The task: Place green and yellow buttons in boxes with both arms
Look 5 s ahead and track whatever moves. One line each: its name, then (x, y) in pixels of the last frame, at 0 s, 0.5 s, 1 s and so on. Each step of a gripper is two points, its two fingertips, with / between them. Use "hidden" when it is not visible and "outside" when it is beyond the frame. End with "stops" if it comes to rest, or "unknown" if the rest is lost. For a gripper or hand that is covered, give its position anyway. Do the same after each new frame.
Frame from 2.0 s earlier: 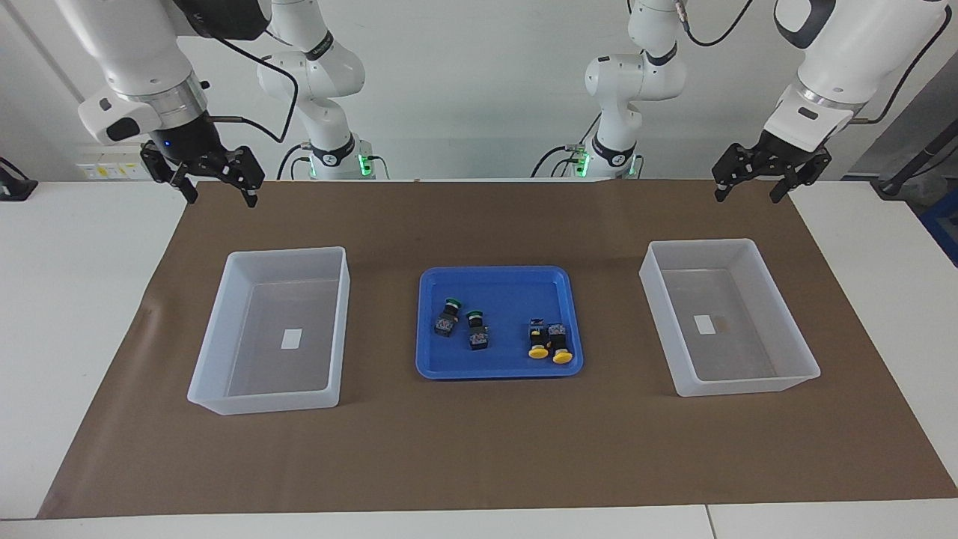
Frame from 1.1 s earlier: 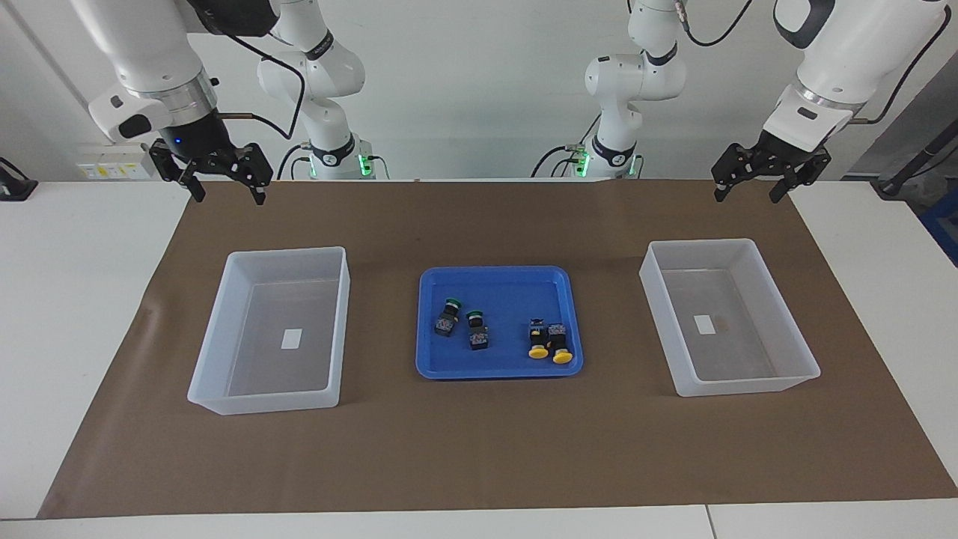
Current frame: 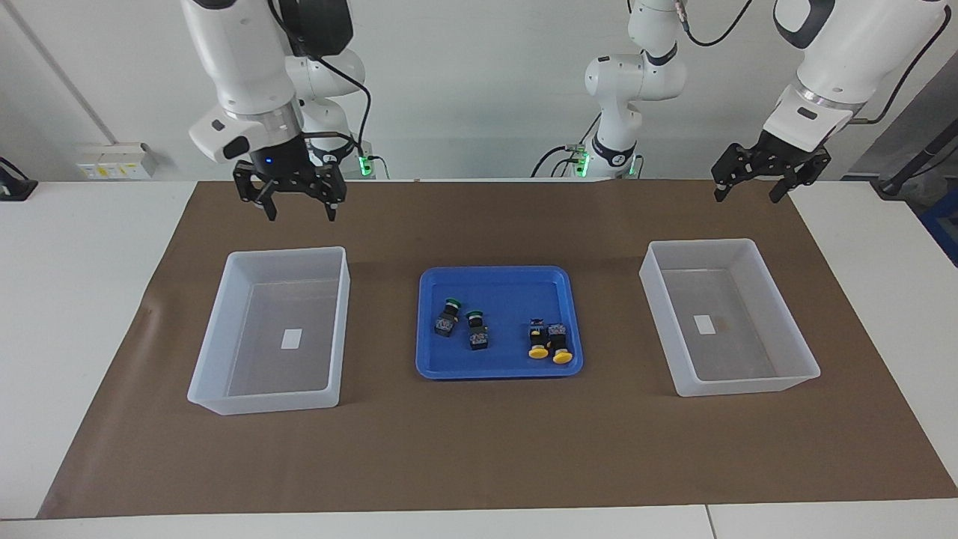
green push button: (477, 329) (477, 329) (477, 329) (477, 329) (481, 329) (455, 326) (392, 327) (287, 345) (259, 357) (269, 359) (269, 359)
robot's right gripper: (319, 237)/(371, 237) (427, 296)/(473, 292) (456, 319)/(496, 314) (463, 328)/(497, 324) (470, 331)/(489, 328) (459, 328)/(475, 327) (338, 332)/(357, 332) (248, 344)/(266, 342) (255, 353)/(271, 351) (240, 349)/(288, 344) (328, 317)/(377, 318)

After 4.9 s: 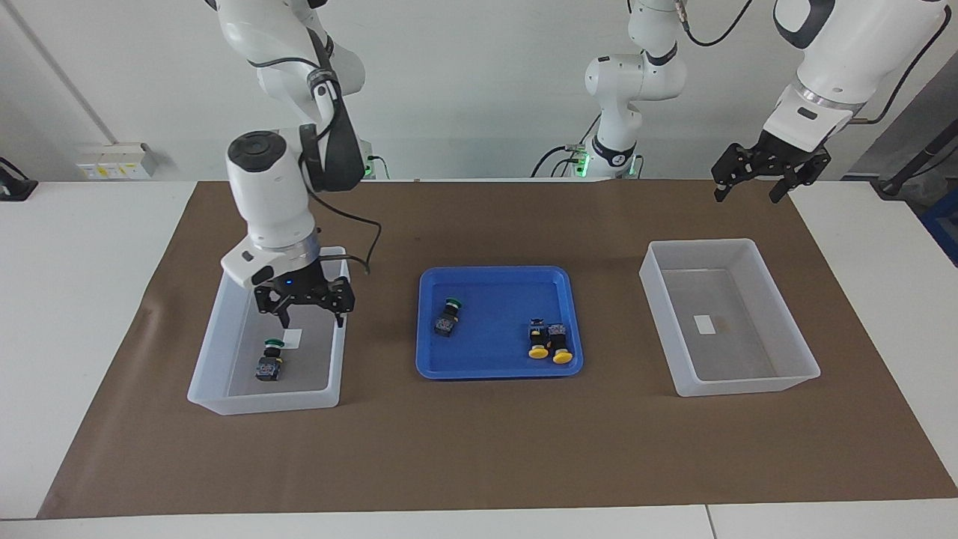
green push button: (448, 317) (448, 317) (446, 317) (441, 315) (444, 314) (445, 314) (373, 306) (291, 311) (294, 317) stops
robot's left gripper: (722, 197)/(774, 197) (722, 197)/(774, 197) (722, 197)/(774, 197) (722, 197)/(774, 197) (722, 197)/(774, 197) (722, 197)/(774, 197) (722, 197)/(774, 197) (722, 197)/(774, 197) (722, 197)/(774, 197) (722, 197)/(774, 197) (705, 214)/(759, 216)
robot's right gripper: (312, 320)/(361, 321) (416, 314)/(459, 317) (435, 321)/(475, 326) (427, 318)/(467, 324) (431, 322)/(458, 326) (439, 324)/(453, 326) (375, 314)/(392, 315) (281, 320)/(299, 318) (287, 326)/(302, 324) (273, 326)/(313, 321) (232, 282)/(285, 281)

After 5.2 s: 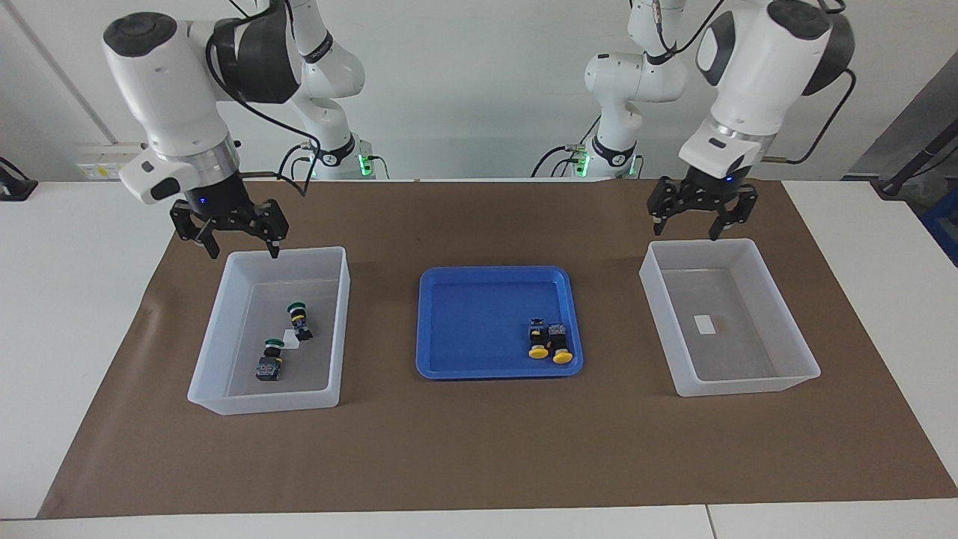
yellow push button: (537, 338) (537, 338) (537, 338) (537, 338) (539, 339) (546, 343) (740, 346) (734, 347) (716, 347) stops
robot's left gripper: (656, 233)/(708, 237) (549, 280)/(593, 285) (508, 312)/(547, 313) (514, 321)/(547, 321) (525, 327)/(539, 327) (575, 321)/(591, 320) (728, 327)/(745, 326) (722, 328)/(739, 328) (709, 324)/(752, 325) (629, 321)/(673, 324) (543, 333)/(576, 335)
robot's right gripper: (215, 252)/(271, 252) (179, 203)/(238, 206) (178, 200)/(235, 204) (176, 200)/(233, 204) (186, 196)/(242, 199) (193, 192)/(249, 195) stops

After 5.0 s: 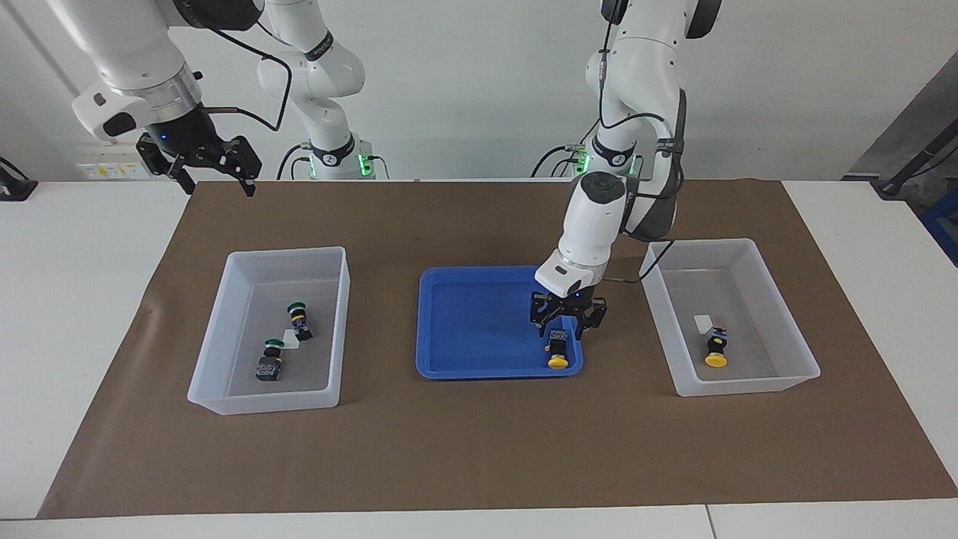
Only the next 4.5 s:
yellow push button: (557, 349) (557, 349) (562, 348) (644, 344) (705, 344) (717, 332) (690, 331) stops
robot's left gripper: (542, 333)/(575, 336) (539, 339)/(568, 341) (542, 339)/(560, 340) (628, 333)/(648, 332) (722, 332)/(742, 329) (698, 316)/(717, 317) (683, 311)/(718, 312) (705, 281)/(752, 282) (737, 229)/(791, 230) (740, 211)/(791, 208)

